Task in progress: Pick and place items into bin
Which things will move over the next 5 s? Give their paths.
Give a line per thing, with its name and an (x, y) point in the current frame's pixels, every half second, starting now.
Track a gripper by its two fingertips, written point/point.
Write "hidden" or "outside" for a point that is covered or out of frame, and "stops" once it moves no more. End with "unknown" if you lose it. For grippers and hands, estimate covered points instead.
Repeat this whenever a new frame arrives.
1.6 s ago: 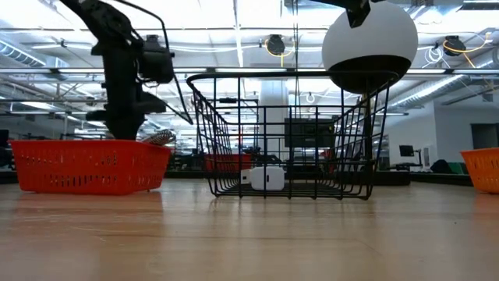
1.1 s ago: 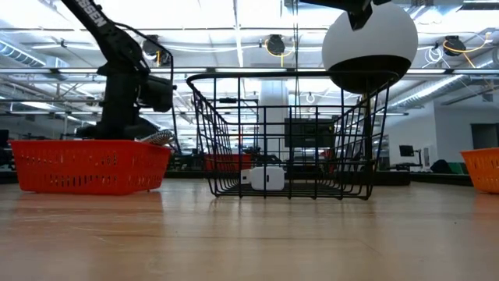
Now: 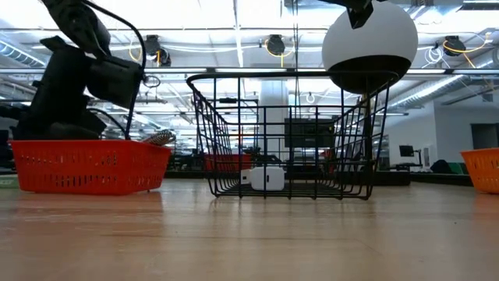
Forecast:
white and green Acer box: (6, 182) (5, 183) (5, 184) hidden (19, 201) (70, 201) stops
red plastic basket: (92, 166) (92, 166) (95, 166) (112, 166) (122, 166) (133, 165) (131, 166) (117, 166) stops
coiled metal utensil: (158, 139) (158, 139) (161, 139) (175, 140) (182, 141) (188, 141) (188, 141) (183, 142) stops
left gripper: (37, 178)/(45, 178) (17, 175)/(20, 174) (0, 173)/(0, 172) outside outside (55, 176)/(63, 173) (70, 136)/(78, 133) (75, 174)/(82, 171) (66, 175)/(73, 173) (54, 168)/(61, 165) (41, 161)/(49, 158)

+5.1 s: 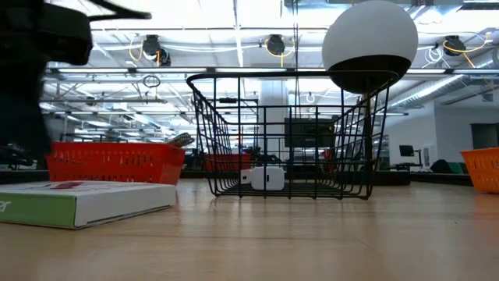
white and green Acer box: (73, 201) (88, 202) (103, 204) (111, 204) (117, 205) (118, 205) (112, 198) (105, 188) (98, 160) (106, 158) (140, 214)
left gripper: (39, 160)/(47, 156) (30, 173)/(39, 170) (22, 186)/(30, 183) (16, 190)/(25, 186) (33, 176)/(43, 173) (33, 186)/(45, 182) (32, 190)/(44, 186) (31, 192)/(43, 188) (31, 192)/(42, 188) (29, 194)/(40, 190) (37, 193)/(48, 189)
right gripper: outside outside (246, 180)/(241, 173) (297, 195)/(288, 189) (319, 221)/(309, 213) (310, 226)/(300, 217) (272, 208)/(262, 197) (228, 184)/(219, 172) (242, 166)/(229, 150) (263, 143)/(235, 108) (256, 167)/(221, 109)

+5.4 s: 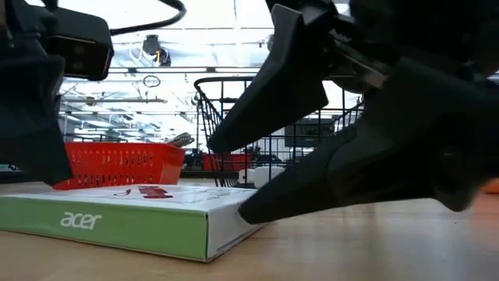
white and green Acer box: (140, 214) (125, 211) (129, 212) (121, 210) (114, 208) (111, 208) (104, 208) (101, 208) (96, 197) (91, 187) (112, 182)
left gripper: (56, 184)/(67, 179) (72, 181)/(83, 176) (87, 194)/(100, 189) (81, 191)/(93, 186) (75, 188)/(86, 183) (70, 187)/(82, 182) (4, 100)/(14, 96) (6, 162)/(16, 158) (18, 171)/(28, 166) (29, 179)/(40, 175) (66, 156)/(76, 151)
right gripper: (243, 214)/(212, 145) (216, 200)/(196, 140) (212, 187)/(194, 119) (226, 201)/(207, 139) (239, 216)/(221, 159) (235, 228)/(234, 216) (243, 205)/(239, 198) (227, 207)/(226, 197) (214, 207)/(212, 197) (202, 208)/(198, 198) (208, 228)/(200, 216)

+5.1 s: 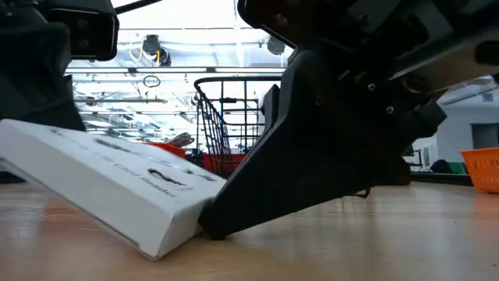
white and green Acer box: (117, 181) (149, 156) (162, 151) (134, 179) (117, 208) (137, 207) (154, 206) (159, 207) (160, 209) (161, 210) (165, 212)
left gripper: (75, 150)/(85, 145) (124, 101)/(131, 97) (149, 96)/(156, 90) (143, 114)/(153, 106) (138, 128)/(149, 120) (126, 162)/(137, 156) (116, 189)/(128, 184) (118, 185)/(130, 180) (121, 173)/(130, 167) (111, 194)/(120, 190) (127, 198)/(136, 194)
right gripper: (210, 233)/(201, 221) (208, 229)/(200, 219) (200, 208)/(193, 198) (186, 158)/(179, 148) (183, 137)/(176, 126) (212, 184)/(204, 175) (224, 213)/(216, 204) (187, 177)/(181, 168) (207, 195)/(201, 185) (239, 230)/(230, 219) (241, 233)/(231, 222)

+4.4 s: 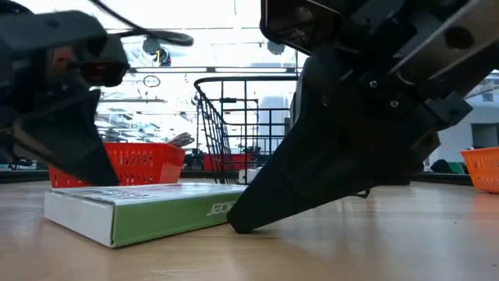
white and green Acer box: (160, 209) (164, 211) (164, 203) (147, 163) (140, 155) (134, 148) (131, 148) (128, 147) (124, 147) stops
left gripper: (108, 194)/(117, 189) (124, 197)/(133, 193) (136, 201)/(146, 196) (137, 199)/(147, 194) (141, 190)/(150, 186) (146, 180)/(155, 175) (153, 164)/(162, 159) (161, 147)/(168, 142) (164, 140)/(171, 136) stops
right gripper: (239, 229)/(229, 219) (240, 233)/(231, 222) (232, 220)/(222, 208) (187, 153)/(178, 140) (162, 120)/(153, 108) (141, 96)/(133, 84) (138, 103)/(134, 92) (135, 111)/(135, 101) (140, 107)/(144, 96) (168, 81)/(169, 69) (182, 86)/(179, 76)

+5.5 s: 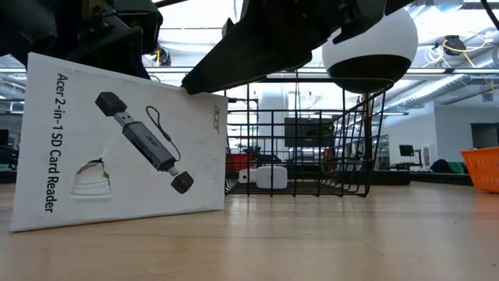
white and green Acer box: (124, 146) (126, 143) (94, 113) (266, 21) (414, 57) (485, 116) (486, 108) (491, 105) hidden hidden (496, 131)
left gripper: (165, 138)/(172, 133) (167, 136)/(174, 131) (170, 134)/(177, 130) (176, 132)/(186, 122) (180, 131)/(191, 120) (183, 128)/(195, 117) (193, 123)/(203, 112) (194, 124)/(204, 113) (198, 125)/(208, 115) stops
right gripper: (188, 90)/(185, 81) (193, 126)/(212, 117) (191, 143)/(201, 134) (300, 26)/(307, 22) (440, 47)/(442, 45) outside outside outside outside outside outside

